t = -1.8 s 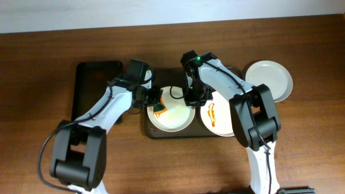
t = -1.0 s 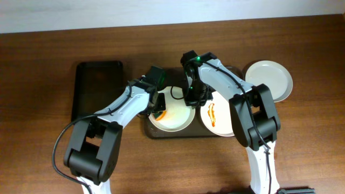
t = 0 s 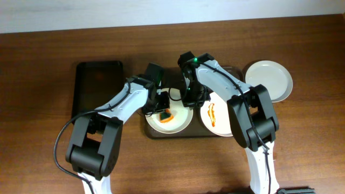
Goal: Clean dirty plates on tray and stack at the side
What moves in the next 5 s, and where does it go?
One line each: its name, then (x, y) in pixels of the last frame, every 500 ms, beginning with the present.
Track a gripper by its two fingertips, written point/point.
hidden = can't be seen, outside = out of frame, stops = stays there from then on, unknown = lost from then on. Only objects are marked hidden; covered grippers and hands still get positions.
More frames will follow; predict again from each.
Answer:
green and orange sponge: (165, 115) (148, 115) (111, 116) (116, 125) (117, 127) (119, 125) (126, 123) (130, 122) stops
cream white plate: (169, 110) (165, 111) (176, 101) (192, 73) (256, 65) (270, 78) (270, 81) stops
pinkish white plate: (224, 114) (222, 114) (222, 114) (222, 114) (222, 114) (222, 114) (222, 114) (219, 113) (214, 113) stops
large dark grey tray: (196, 102) (194, 102) (194, 102) (194, 102) (194, 102) (194, 102) (194, 102) (191, 102) (185, 101) stops
robot's left gripper: (164, 110)/(164, 110) (142, 111)/(142, 111) (105, 106)/(105, 106) (113, 119)/(113, 119) (114, 120)/(114, 120) (115, 116)/(115, 116) (123, 116)/(123, 116) (127, 114)/(127, 114) stops
robot's right gripper: (191, 108)/(192, 108) (188, 109)/(188, 109) (199, 95)/(199, 95) (206, 63)/(206, 63) (270, 64)/(271, 64) (285, 78)/(302, 93) (250, 97)/(271, 105) (238, 118)/(247, 122) (229, 121)/(238, 124) stops

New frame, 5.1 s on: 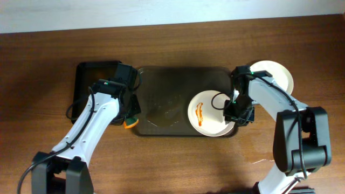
green and orange sponge: (131, 121) (131, 121) (131, 121) (131, 121) (131, 121) (132, 120) (135, 118) (143, 115) (163, 112) (179, 109) (175, 107)
pinkish white plate: (212, 113) (209, 111) (196, 112) (196, 112) (211, 116) (211, 116) (209, 115) (204, 113) (190, 113) (179, 112) (177, 112)
large dark grey tray: (184, 101) (184, 101) (184, 101) (184, 101) (199, 106) stops
robot's left gripper: (127, 114)/(127, 114) (127, 114)/(127, 114) (127, 114)/(127, 114) (127, 114)/(127, 114) (127, 114)/(127, 114) (128, 113)/(128, 113) (130, 112)/(130, 112) (139, 106)/(139, 106) (163, 103)/(163, 103) (179, 109)/(179, 109) (155, 111)/(155, 111)
robot's right gripper: (226, 123)/(233, 125) (223, 109)/(231, 110) (217, 103)/(230, 104) (232, 123)/(232, 123) (247, 128)/(247, 128) (233, 114)/(244, 117) (230, 111)/(232, 111) (221, 113)/(221, 113) (201, 111)/(201, 111) (201, 111)/(201, 111) (198, 111)/(198, 111)

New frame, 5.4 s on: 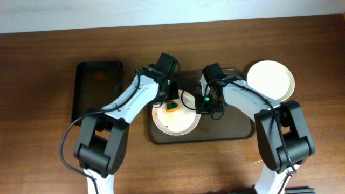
green and orange sponge: (172, 106) (157, 115) (146, 108) (148, 103) (151, 97) (116, 95) (95, 102) (91, 103) (96, 99) (104, 94) (137, 91)
pinkish white plate: (176, 113) (171, 113) (176, 113) (176, 113) (177, 113) (193, 98) (202, 90) (207, 88) (204, 93) (196, 101) (189, 105)
robot's left gripper: (171, 98)/(171, 98) (152, 110)/(152, 110) (143, 101)/(143, 101) (167, 113)/(167, 113) (136, 105)/(136, 105) (111, 88)/(111, 88) (85, 101)/(105, 87) (99, 96)/(107, 91) (85, 104)/(96, 97) (93, 98)/(93, 98) (128, 89)/(128, 89)
robot's right gripper: (198, 111)/(199, 111) (195, 111)/(195, 111) (198, 111)/(198, 111) (198, 111)/(198, 111) (197, 112)/(197, 112) (215, 95)/(216, 95) (226, 77)/(226, 77) (229, 76)/(229, 76) (220, 101)/(220, 101) (218, 102)/(218, 102) (210, 107)/(211, 107)

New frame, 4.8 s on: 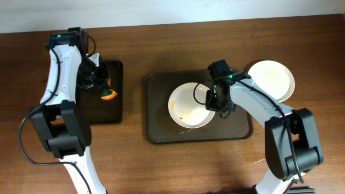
green and orange sponge: (108, 91) (153, 92) (163, 97) (173, 101) (172, 90) (174, 101) (146, 77) (103, 98) (99, 103) stops
pinkish white plate: (192, 105) (187, 104) (186, 104) (184, 103) (184, 103) (184, 103) (181, 104) (179, 111) (178, 112) (187, 103) (197, 86)
robot's left gripper: (108, 90)/(108, 90) (172, 93)/(172, 93) (187, 108)/(187, 108) (165, 102)/(165, 102) (172, 85)/(172, 85) (175, 99)/(175, 99) (147, 76)/(147, 76) (100, 95)/(106, 93) (92, 101)/(116, 93) stops
robot's right gripper: (214, 107)/(214, 107) (209, 108)/(209, 108) (209, 107)/(209, 107) (207, 107)/(207, 107) (207, 107)/(207, 107) (207, 107)/(207, 107) (206, 106)/(206, 106) (206, 100)/(206, 100) (200, 102)/(211, 99) (200, 108)/(200, 108) (214, 71)/(214, 71)

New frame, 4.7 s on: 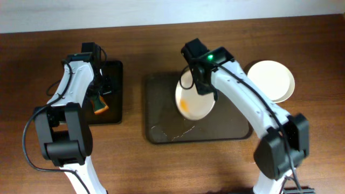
pinkish white plate: (196, 95) (198, 78) (223, 77) (282, 71) (277, 75) (273, 79) (271, 81) stops
robot's left gripper: (92, 101)/(116, 93) (92, 101)/(116, 93) (92, 101)/(116, 93) (92, 101)/(116, 93) (92, 101)/(116, 93) (92, 101)/(116, 93) (92, 101)/(115, 93) (92, 101)/(115, 93) (92, 101)/(115, 93) (82, 86)/(109, 77) (67, 127)/(98, 118)
robot's right gripper: (215, 84)/(215, 84) (207, 66)/(207, 66) (244, 70)/(244, 70) (300, 83)/(304, 88) (278, 88)/(302, 105) (265, 136)/(295, 150) (231, 120)/(258, 111) (244, 115)/(271, 115) stops

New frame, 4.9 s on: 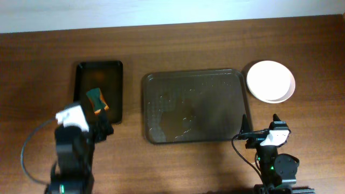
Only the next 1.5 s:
robot's left gripper: (73, 118)/(102, 109) (76, 125)/(105, 119) (82, 127)/(112, 125) (82, 127)/(113, 125)

